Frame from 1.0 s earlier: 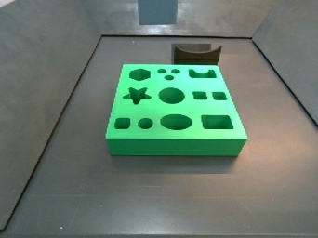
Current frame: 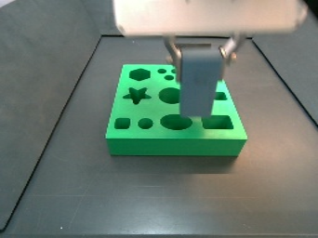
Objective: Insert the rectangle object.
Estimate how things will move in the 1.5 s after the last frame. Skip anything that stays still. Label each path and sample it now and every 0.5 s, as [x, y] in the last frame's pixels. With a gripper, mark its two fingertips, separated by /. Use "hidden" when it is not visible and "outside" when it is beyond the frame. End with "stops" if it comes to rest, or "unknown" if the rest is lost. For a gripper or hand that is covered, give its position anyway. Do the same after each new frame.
blue rectangular block: [200, 82] [218, 96] [224, 103] [227, 113]
robot gripper: [178, 82]/[221, 80] [198, 95]/[239, 94] [205, 101]/[245, 100] [208, 111]/[246, 110]

